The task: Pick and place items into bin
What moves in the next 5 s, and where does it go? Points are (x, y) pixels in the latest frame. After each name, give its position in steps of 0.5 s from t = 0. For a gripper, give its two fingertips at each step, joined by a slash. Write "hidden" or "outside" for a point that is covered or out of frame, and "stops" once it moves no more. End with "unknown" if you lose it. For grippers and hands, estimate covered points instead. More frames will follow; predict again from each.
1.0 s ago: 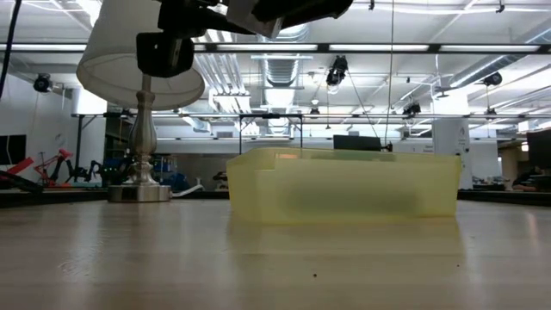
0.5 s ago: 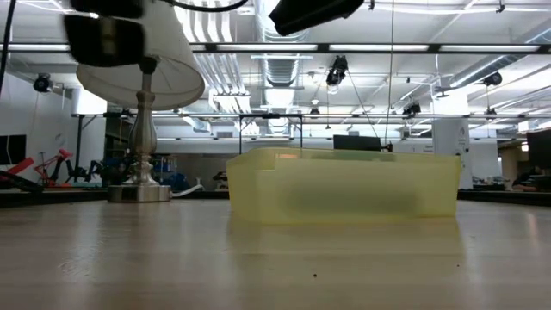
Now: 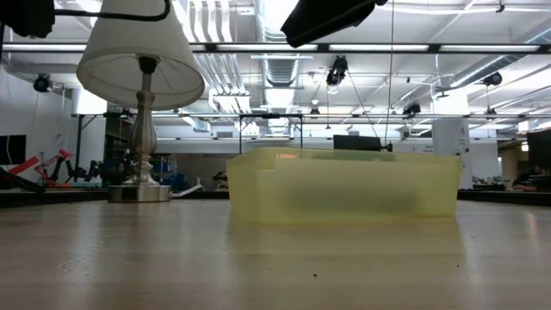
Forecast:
robot's left gripper: outside outside (53, 84)/(32, 66) outside outside (126, 22)/(126, 22) (126, 21)/(126, 21) (129, 26)/(129, 26) (130, 35)/(130, 35) (128, 41)/(128, 41) (128, 64)/(128, 64)
robot's right gripper: (288, 39)/(291, 46) (288, 39)/(291, 47) (297, 44)/(298, 50) (294, 22)/(303, 36) (328, 30)/(337, 41) (324, 34)/(333, 45) (253, 18)/(252, 34) (312, 54)/(312, 54) (408, 47)/(408, 47) (430, 53)/(430, 53) (427, 66)/(427, 66)

